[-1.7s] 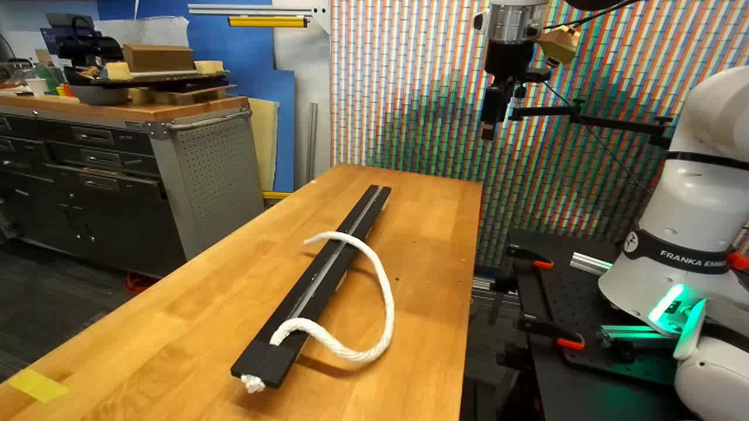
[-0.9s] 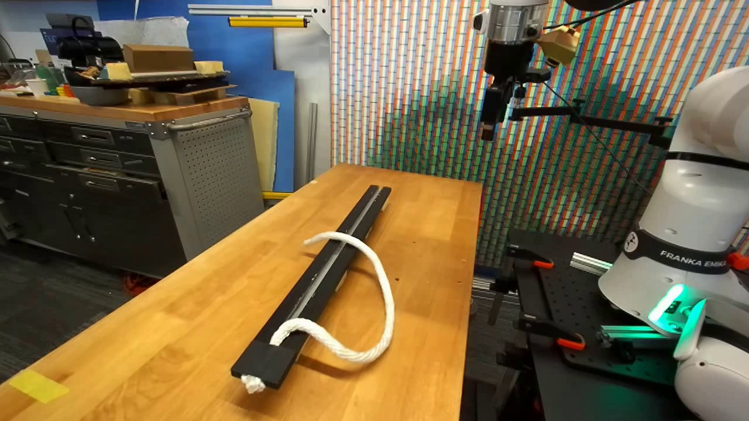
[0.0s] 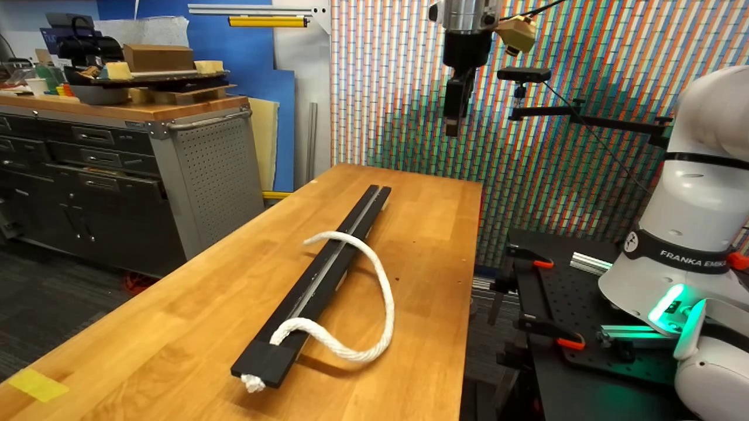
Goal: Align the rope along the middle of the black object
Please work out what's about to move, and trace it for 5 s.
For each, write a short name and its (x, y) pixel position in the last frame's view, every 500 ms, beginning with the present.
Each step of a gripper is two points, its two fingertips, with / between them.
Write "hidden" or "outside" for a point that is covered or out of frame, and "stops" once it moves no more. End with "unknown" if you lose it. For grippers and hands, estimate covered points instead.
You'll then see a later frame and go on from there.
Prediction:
gripper: (459, 117)/(451, 135) (415, 109)/(404, 126) (366, 104)/(349, 119) (338, 128)/(316, 144) (322, 156)/(300, 174) (322, 179)/(301, 200) (320, 185)/(300, 207) (321, 189)/(302, 211) (331, 219)/(313, 243) (329, 225)/(312, 250) (326, 227)/(311, 246)

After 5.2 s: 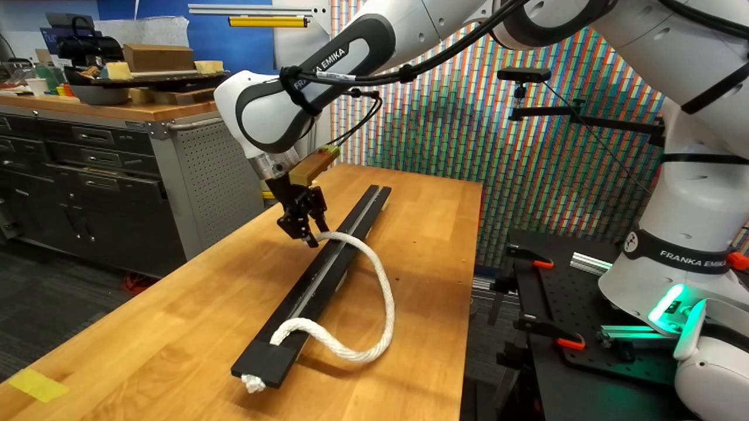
white rope: (337, 315) (338, 314) (336, 309) (331, 299) (327, 289) (324, 285) stops
gripper: (326, 232)/(316, 246) (327, 239)/(325, 242) (328, 226)/(326, 229) (335, 198)/(332, 200) (354, 182)/(351, 183) (369, 173)/(366, 174) (369, 170)/(366, 170) (371, 173)/(367, 174) (371, 180)/(367, 180) (381, 189)/(378, 189) (387, 193)/(384, 193)

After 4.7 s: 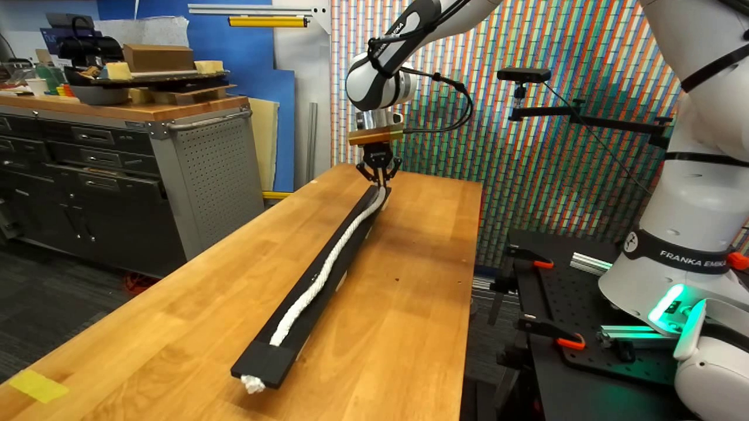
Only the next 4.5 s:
gripper: (386, 193)/(383, 194) (386, 191)/(382, 191) (386, 191)/(382, 191) (383, 190)/(380, 190) (380, 189)/(377, 189) (380, 190)/(377, 191) (388, 187)/(376, 188) (395, 178)/(369, 180) (371, 167)/(341, 171) (354, 163)/(320, 173)

